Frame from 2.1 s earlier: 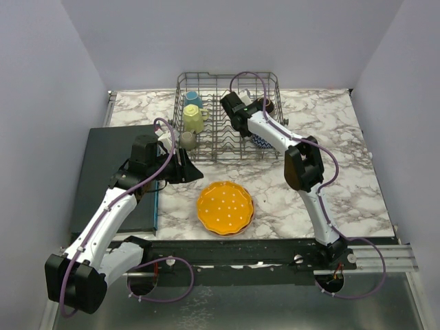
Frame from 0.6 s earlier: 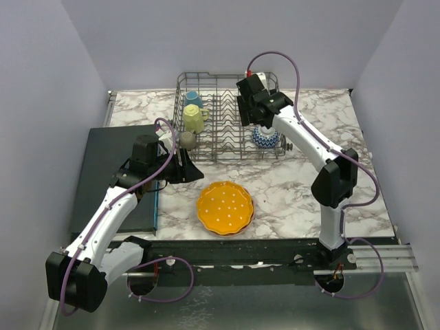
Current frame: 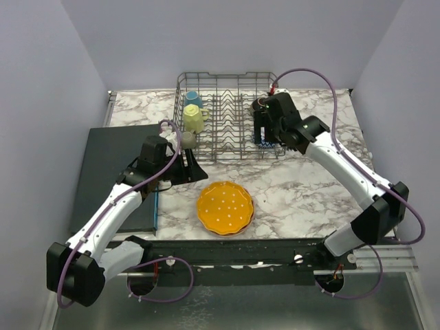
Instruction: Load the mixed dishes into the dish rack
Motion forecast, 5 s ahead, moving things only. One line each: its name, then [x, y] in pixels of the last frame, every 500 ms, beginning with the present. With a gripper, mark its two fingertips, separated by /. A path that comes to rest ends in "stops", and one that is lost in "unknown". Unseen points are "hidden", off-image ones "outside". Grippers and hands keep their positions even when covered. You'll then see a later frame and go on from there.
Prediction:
wire dish rack: [228, 119] [228, 119] [228, 119] [228, 119] [228, 119] [228, 119] [228, 119] [228, 119] [229, 119] [230, 119] [236, 125]
blue mug: [193, 101] [193, 101] [193, 101] [193, 101] [193, 101] [193, 101] [193, 101] [194, 100] [194, 100] [195, 100] [202, 103]
dark brown bowl: [262, 108] [262, 108] [262, 108] [262, 108] [262, 108] [262, 108] [262, 108] [262, 109] [263, 109] [263, 111] [271, 119]
blue and white patterned bowl: [265, 136] [265, 136] [265, 136] [265, 136] [265, 136] [265, 136] [265, 136] [265, 136] [265, 137] [265, 138] [269, 148]
robot's left gripper: [195, 177]/[207, 175] [192, 169]/[208, 160] [189, 166]/[203, 150] [191, 170]/[201, 152] [198, 161]/[204, 147] [203, 158]/[208, 146] [205, 156]/[208, 149] [205, 155]/[208, 150] [206, 156]/[209, 151] [205, 156]/[209, 152] [206, 161]/[210, 156]
robot's right gripper: [258, 136]/[280, 134] [262, 145]/[286, 144] [268, 147]/[292, 145] [266, 152]/[288, 151] [267, 153]/[289, 152] [267, 154]/[289, 153] [267, 157]/[289, 156] [267, 157]/[289, 156] [266, 159]/[289, 158] [266, 160]/[288, 161] [267, 161]/[289, 163]

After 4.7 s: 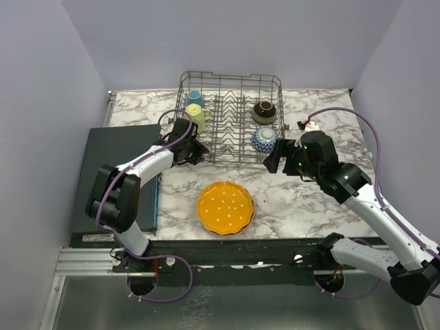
wire dish rack: [230, 120] [241, 129] [245, 132] stops
blue mug: [196, 100] [207, 105] [213, 105] [216, 103] [220, 100] [224, 99] stops
yellow-green mug: [197, 118] [206, 123] [210, 123] [211, 119] [212, 116] stops
dark brown bowl: [264, 112] [276, 124] [279, 131] [280, 134] [280, 139] [279, 143] stops
blue and white patterned bowl: [265, 140] [272, 154] [273, 160] [270, 163] [266, 165] [261, 167] stops
robot's left gripper: [205, 157]/[208, 152] [206, 163]/[210, 159] [203, 163]/[208, 159] [198, 158]/[204, 156] [193, 151]/[198, 149] [188, 146]/[193, 145] [187, 145]/[191, 143] [178, 139]/[192, 134] [174, 147]/[189, 141] [179, 172]/[194, 166] [181, 179]/[196, 173]
robot's right gripper: [266, 161]/[287, 162] [272, 159]/[296, 162] [291, 148]/[310, 154] [290, 144]/[306, 150] [287, 148]/[303, 154] [284, 150]/[301, 156] [281, 149]/[299, 156] [279, 152]/[296, 159] [271, 162]/[288, 167] [270, 167]/[284, 171] [265, 175]/[276, 178]

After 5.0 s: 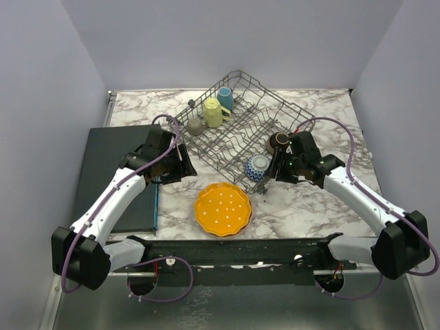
wire dish rack: [245, 132] [242, 132] [239, 132] [235, 131] [231, 130] stops
yellow-green mug: [214, 113] [212, 112] [211, 111] [209, 110] [206, 107] stops
small grey cup: [195, 126] [193, 125] [191, 123] [189, 121] [186, 118] stops
dark brown bowl: [278, 144] [276, 146] [273, 147] [271, 148] hidden hidden hidden [263, 149] stops
blue and white patterned bowl: [258, 168] [254, 168] [250, 168] [246, 168] [237, 168] stops
orange polka-dot plate: [223, 210] [220, 211] [217, 213] [214, 215] [210, 217] stops
pink polka-dot plate: [225, 210] [222, 213] [219, 215] [216, 217] stops
robot's left gripper: [181, 178]/[196, 173] [181, 180]/[196, 175] [179, 183]/[194, 178] [177, 181]/[191, 176] [176, 181]/[191, 176] [176, 181]/[191, 177] [176, 191]/[190, 185] [176, 208]/[188, 200] [179, 220]/[191, 211] [181, 220]/[191, 212] [184, 220]/[186, 218]
robot's right gripper: [265, 175]/[276, 178] [260, 174]/[268, 177] [260, 179]/[260, 179] [250, 179]/[250, 179] [239, 178]/[239, 178] [236, 176]/[238, 178] [238, 157]/[245, 160] [243, 161]/[251, 164] [245, 166]/[253, 169] stops

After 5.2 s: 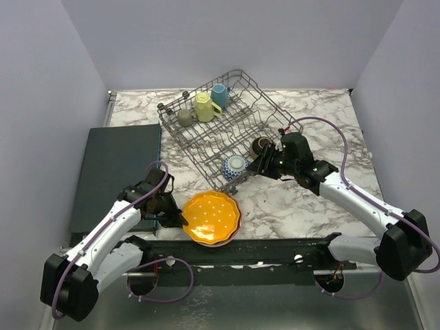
orange polka-dot plate: [211, 217] [207, 213] [203, 209] [204, 203] [206, 196] [212, 191] [218, 187] [223, 183] [224, 183] [226, 183] [231, 182]
robot's left gripper: [186, 223]/[186, 223] [183, 218]/[183, 218] [179, 213]/[179, 213] [177, 209]/[177, 209] [179, 204]/[179, 203] [188, 194]/[188, 194] [194, 190]/[194, 189] [197, 188]/[197, 188] [199, 188]/[199, 188] [199, 187]/[200, 187] [196, 186]/[204, 182]
robot's right gripper: [247, 168]/[255, 171] [248, 168]/[256, 171] [250, 172]/[257, 175] [249, 178]/[257, 180] [246, 183]/[256, 186] [243, 182]/[253, 185] [239, 181]/[247, 183] [238, 180]/[242, 180] [239, 180]/[240, 181] [240, 179]/[241, 180] [244, 181]/[247, 181]

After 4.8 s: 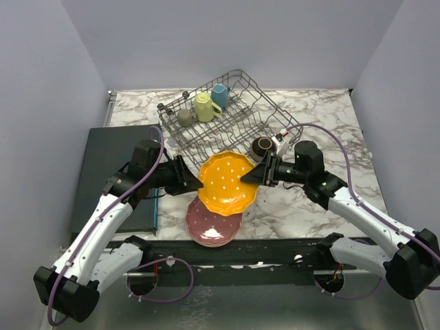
orange polka-dot plate: [228, 184] [234, 180] [240, 159] [244, 140] [247, 123] [250, 107] [257, 96] [259, 90] [258, 93] [258, 97] [257, 100]
robot's left gripper: [197, 187]/[203, 184] [194, 184]/[203, 180] [188, 183]/[199, 180] [185, 183]/[200, 180] [182, 184]/[203, 180] [181, 181]/[201, 178] [180, 180]/[200, 178] [180, 180]/[200, 177] [178, 180]/[199, 176] stops
robot's right gripper: [241, 179]/[244, 180] [246, 175]/[250, 176] [252, 154]/[256, 154] [254, 129]/[259, 129] [257, 111]/[262, 109] [258, 94]/[264, 93] [266, 82]/[272, 80] [263, 82]/[268, 79] [264, 84]/[268, 81] [263, 90]/[267, 87] [261, 91]/[265, 88]

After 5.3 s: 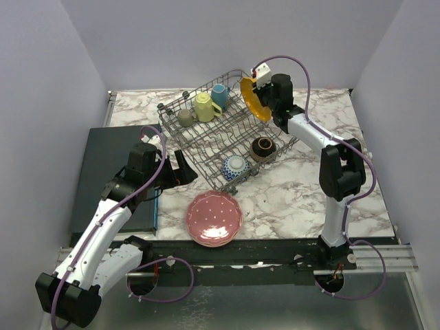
robot's right gripper: [259, 90]/[263, 88] [259, 92]/[263, 89] [258, 96]/[262, 94] [258, 96]/[263, 93] [258, 94]/[262, 92] [259, 95]/[263, 93] [259, 95]/[267, 92] [258, 92]/[272, 87] [258, 91]/[274, 86] [259, 83]/[277, 78] [257, 85]/[276, 81]

